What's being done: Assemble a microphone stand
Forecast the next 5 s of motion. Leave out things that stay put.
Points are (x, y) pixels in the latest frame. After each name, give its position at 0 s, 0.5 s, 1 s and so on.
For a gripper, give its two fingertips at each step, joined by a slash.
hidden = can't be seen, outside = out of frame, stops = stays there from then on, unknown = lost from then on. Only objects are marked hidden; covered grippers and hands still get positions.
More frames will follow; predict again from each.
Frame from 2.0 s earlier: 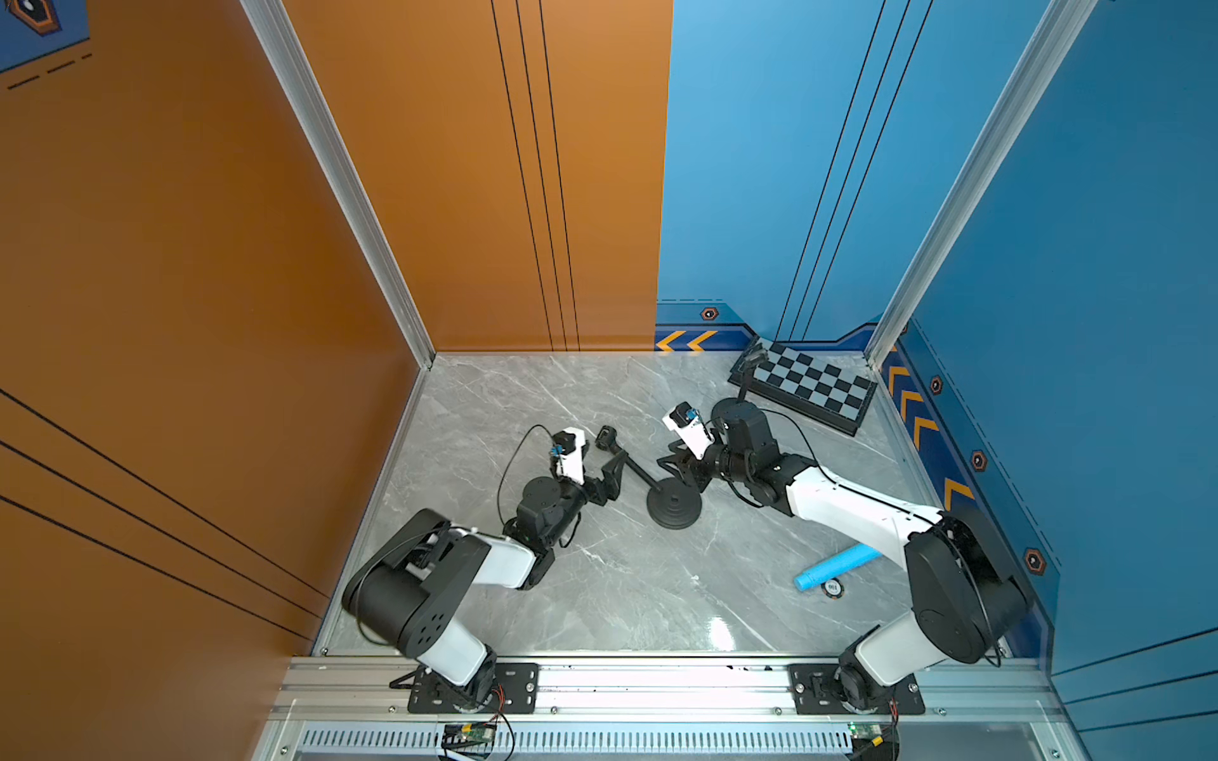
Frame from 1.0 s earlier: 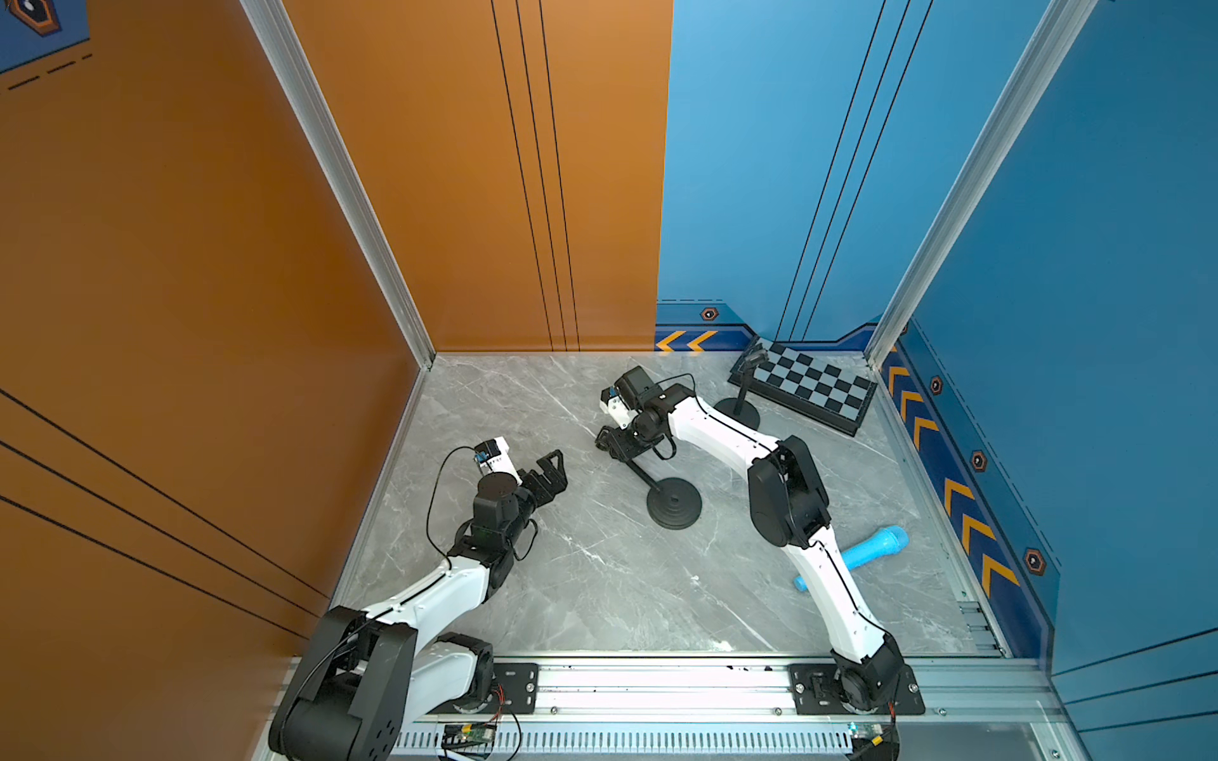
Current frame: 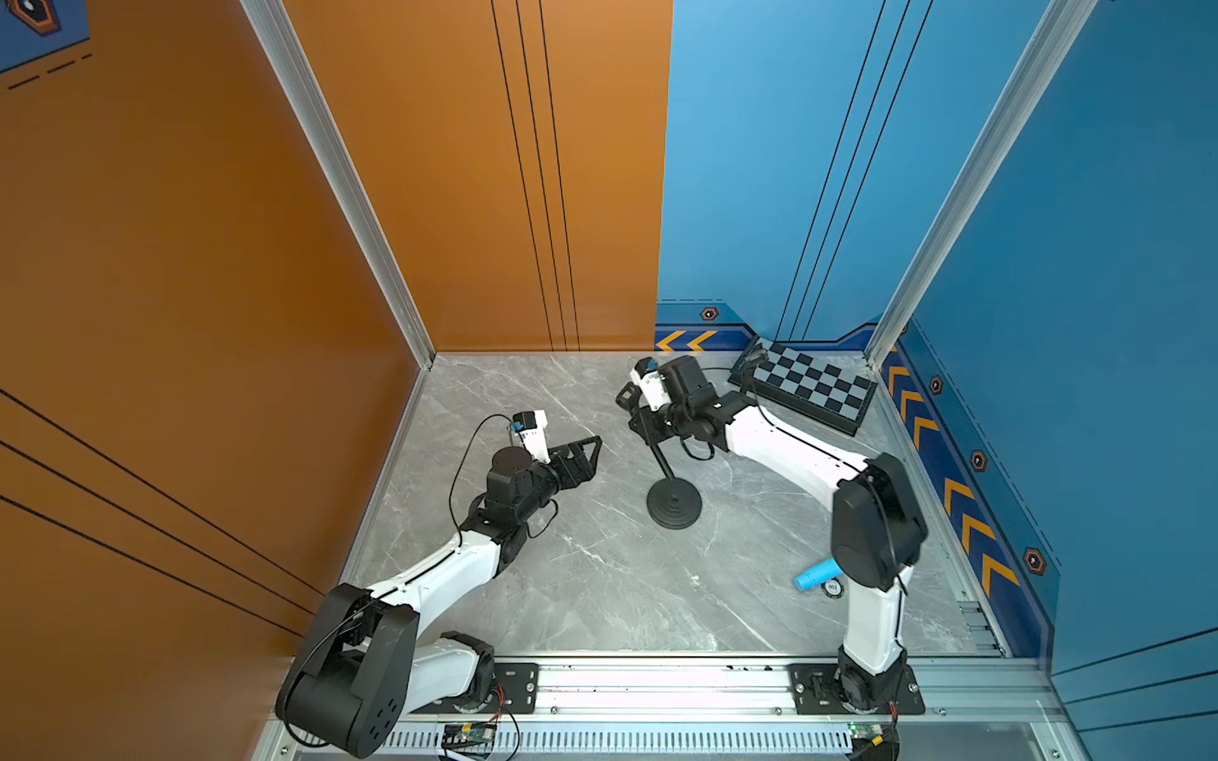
black pole with microphone clip: (647, 430) (672, 430) (686, 422) (687, 431) (689, 435) (690, 439) (688, 455) (681, 466) stops
robot's left gripper: (570, 448)/(600, 441) (647, 443)/(676, 459) (687, 453)/(691, 457) (689, 456)/(694, 462) (698, 465)/(700, 472) (702, 472)/(703, 480) (678, 438)/(698, 478) (665, 465)/(690, 500) (660, 463)/(684, 493) stops
robot's right gripper: (631, 425)/(640, 422) (658, 425)/(666, 420) (671, 413)/(680, 408) (675, 426)/(689, 415) (680, 435)/(684, 423) (681, 439)/(684, 428) (680, 452)/(687, 443) (669, 456)/(676, 449) stops

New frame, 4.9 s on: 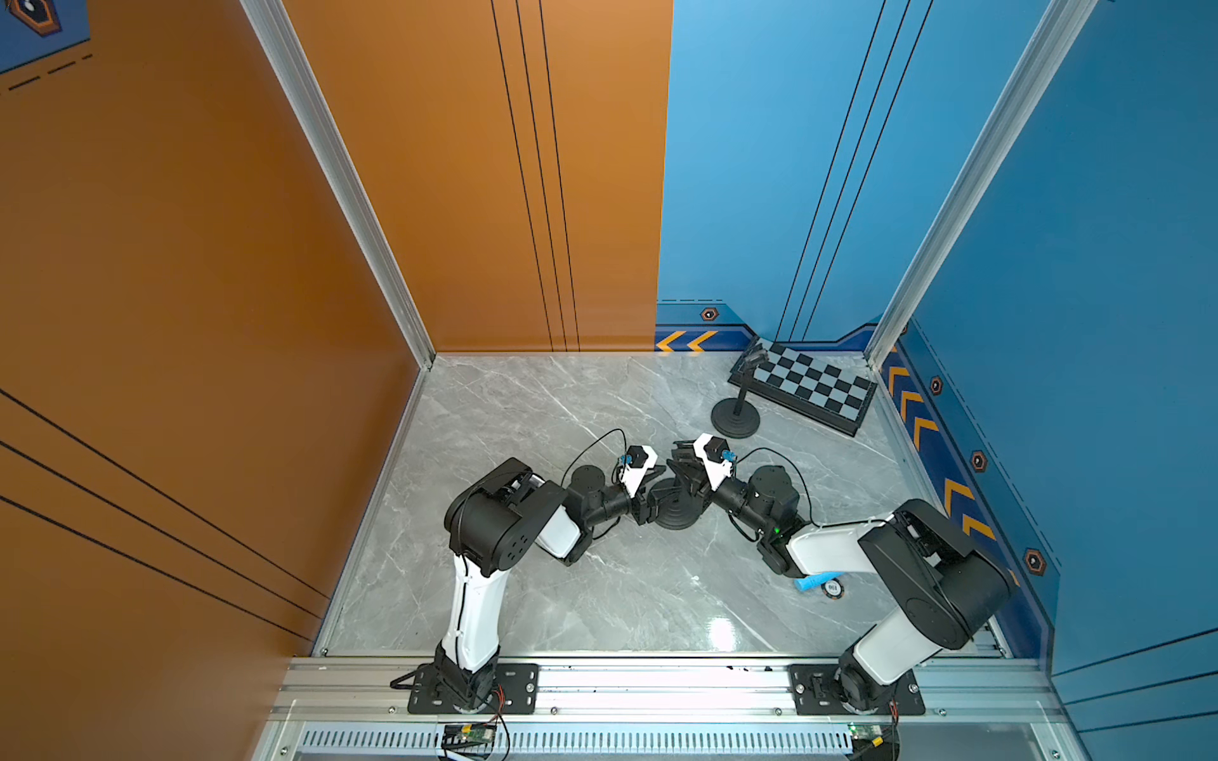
robot's left gripper: (666, 469)/(681, 489) (676, 470)/(686, 487) (683, 480)/(689, 490) (679, 482)/(685, 494) (684, 490)/(687, 496) (682, 491)/(685, 498) (683, 491)/(686, 498) (674, 478)/(688, 501) (681, 479)/(694, 502) (688, 496)/(690, 499) (688, 496)/(692, 502)
robot's right gripper: (668, 462)/(676, 454) (670, 467)/(677, 459) (669, 471)/(677, 462) (662, 468)/(669, 460) (669, 471)/(677, 462) (672, 492)/(682, 477) (670, 469)/(674, 463) (674, 470)/(682, 464) (678, 468)/(685, 462) (678, 468)/(685, 462) (681, 477)/(690, 465)

